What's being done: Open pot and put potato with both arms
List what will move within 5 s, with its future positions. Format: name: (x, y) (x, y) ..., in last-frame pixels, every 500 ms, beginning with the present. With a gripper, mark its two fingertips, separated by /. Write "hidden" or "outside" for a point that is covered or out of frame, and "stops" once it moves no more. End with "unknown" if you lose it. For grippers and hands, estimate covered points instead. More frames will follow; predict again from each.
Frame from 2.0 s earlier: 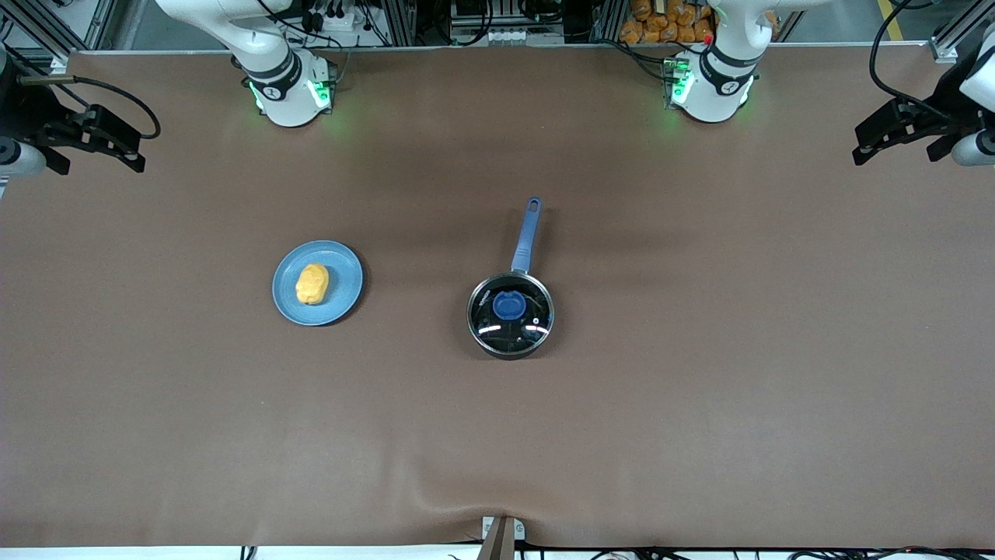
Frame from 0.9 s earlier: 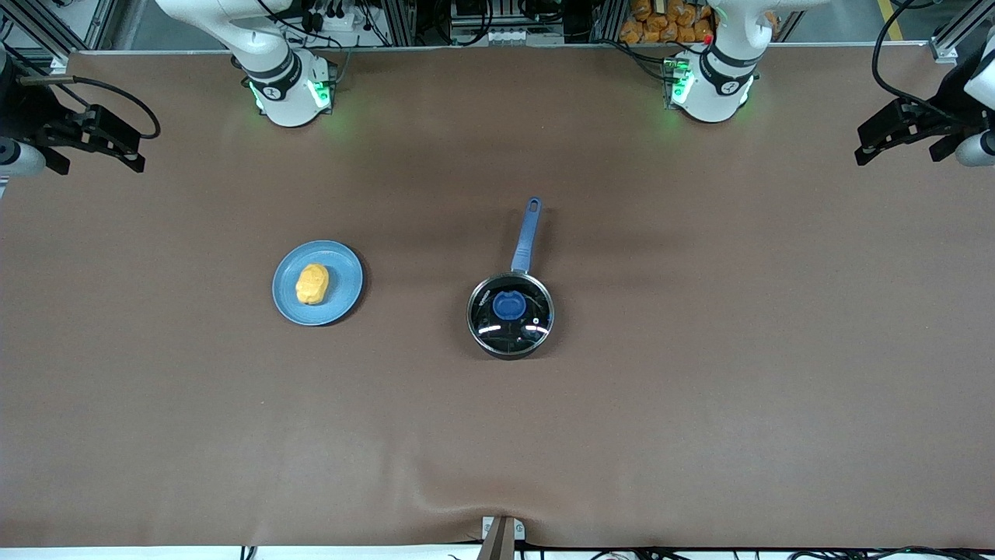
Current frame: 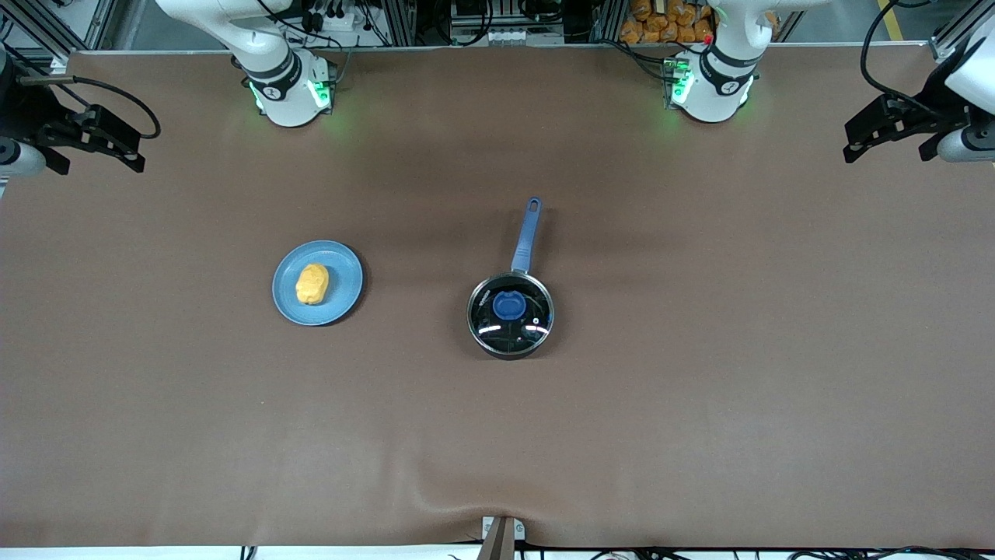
robot's left gripper: (848, 158)/(918, 155) (845, 157)/(915, 154) (840, 153)/(910, 151) (822, 153)/(891, 150) (669, 214)/(729, 212) (553, 241)/(606, 236) (505, 282)/(554, 274) (485, 308)/(532, 303) stops
robot's right gripper: (72, 169)/(141, 166) (73, 169)/(142, 166) (81, 179)/(149, 176) (150, 226)/(210, 221) (198, 246)/(249, 241) (226, 254)/(273, 252) (254, 257)/(298, 256) (273, 265)/(314, 264) (285, 271)/(325, 272) (301, 274)/(339, 276) (300, 275)/(338, 277)

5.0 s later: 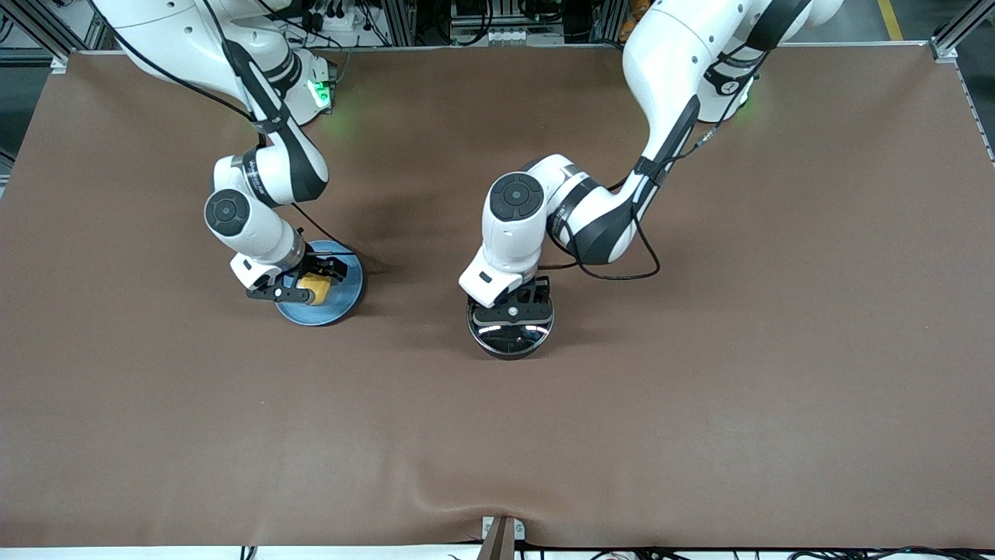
yellow potato: (313, 285) (313, 288) (314, 290) (311, 284) (360, 274) (446, 263) (497, 295) (501, 312) (506, 317) stops
glass lid with blue knob: (512, 313) (510, 313) (517, 304) (596, 311) (681, 325) (741, 337) (742, 335) (736, 336) stops
robot's left gripper: (484, 308)/(526, 306) (490, 309)/(522, 308) (493, 303)/(525, 301) (560, 286)/(599, 282) (698, 329)/(735, 322) (736, 339)/(767, 335) (735, 335)/(765, 332) (726, 338)/(767, 332) (747, 332)/(795, 328) (791, 280)/(851, 275) (822, 231)/(888, 224)
robot's right gripper: (300, 275)/(338, 277) (299, 278)/(337, 281) (307, 283)/(332, 285) (298, 278)/(325, 280) (338, 260)/(368, 262) (434, 254)/(466, 257) (490, 285)/(519, 287) (490, 306)/(518, 308) (497, 310)/(524, 312) (491, 310)/(532, 312) (470, 285)/(517, 289)

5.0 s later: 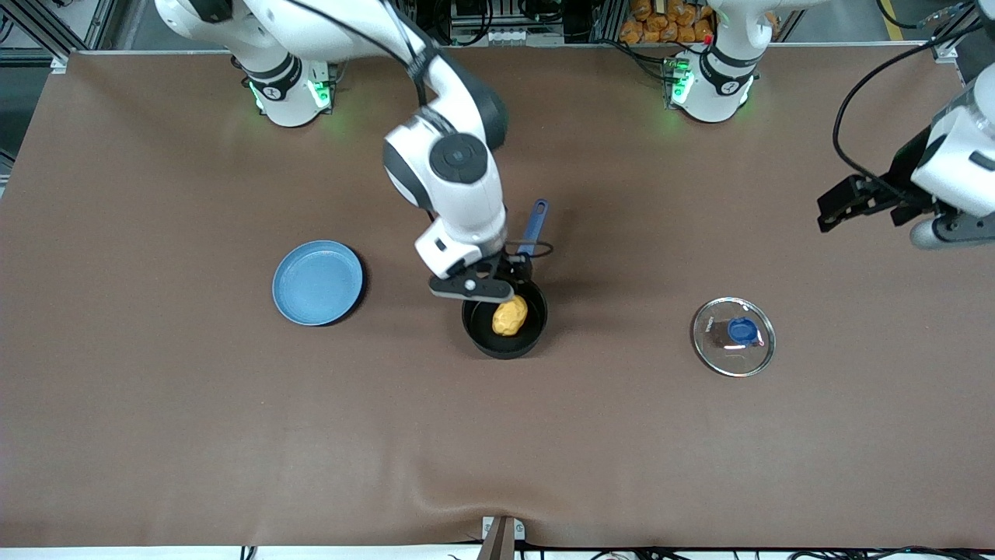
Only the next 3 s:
robot's left gripper: (823, 227)/(890, 220) (831, 168)/(900, 163) (849, 172)/(917, 165) (844, 201)/(908, 194) stops
robot's right gripper: (465, 280)/(513, 284) (345, 211)/(404, 217) (180, 172)/(246, 174) (89, 176)/(156, 173) (74, 196)/(139, 193) (67, 196)/(131, 195) (36, 193)/(103, 193)

